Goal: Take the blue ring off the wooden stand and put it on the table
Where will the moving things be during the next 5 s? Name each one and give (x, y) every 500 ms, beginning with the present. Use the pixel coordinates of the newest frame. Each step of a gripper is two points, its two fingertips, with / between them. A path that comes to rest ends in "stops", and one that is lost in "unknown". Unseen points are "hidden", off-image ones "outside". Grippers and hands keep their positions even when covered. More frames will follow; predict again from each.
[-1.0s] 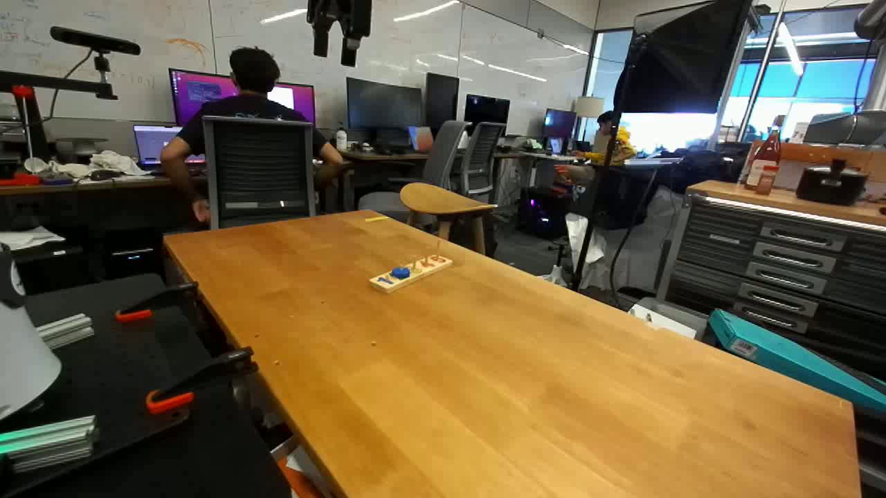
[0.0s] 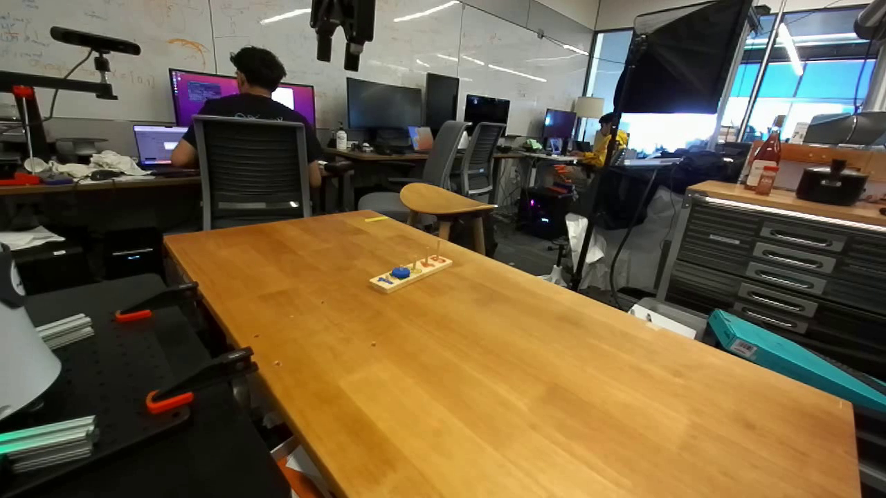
blue ring: (400, 273) (400, 273) (400, 273) (400, 273) (400, 273) (400, 273) (400, 273) (402, 272) (422, 250) (453, 224) (460, 256)
gripper: (352, 70)/(326, 62) (407, 135)/(383, 123) (419, 219)/(394, 202) (414, 262)/(388, 246) (405, 272)/(380, 256) (413, 269)/(389, 253) (413, 276)/(391, 261) (407, 278)/(396, 270) (425, 256)/(415, 249) (469, 226)/(460, 219) (482, 286)/(474, 277)

